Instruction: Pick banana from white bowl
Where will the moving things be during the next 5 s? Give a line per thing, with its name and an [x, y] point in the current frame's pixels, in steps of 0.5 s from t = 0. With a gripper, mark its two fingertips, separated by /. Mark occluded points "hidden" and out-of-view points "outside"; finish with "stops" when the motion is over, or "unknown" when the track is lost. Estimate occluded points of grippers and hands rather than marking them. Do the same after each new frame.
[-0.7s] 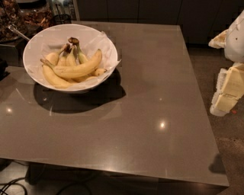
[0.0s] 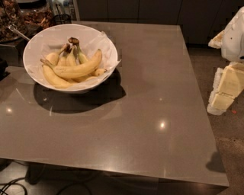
robot gripper: [214, 112]/[210, 45] [194, 104]/[190, 39] [174, 96]/[171, 33] [154, 87]/[150, 27] [130, 80]/[125, 22] [114, 78]/[107, 23] [101, 75]/[91, 24] [91, 72]/[80, 26] [84, 72]/[75, 32] [85, 75]/[77, 40] [89, 77]/[81, 47]

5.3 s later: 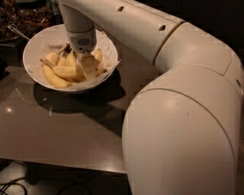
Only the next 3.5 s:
yellow banana: [74, 68] [75, 68] [76, 69] [76, 69] [77, 67] [76, 64] [71, 61] [69, 62]
robot gripper: [91, 79]/[83, 52] [91, 80]/[85, 57] [92, 80]/[86, 61] [92, 80]/[86, 62] [91, 78]/[86, 61] [90, 74]/[85, 58] [87, 72]/[83, 54] [88, 73]/[85, 55]

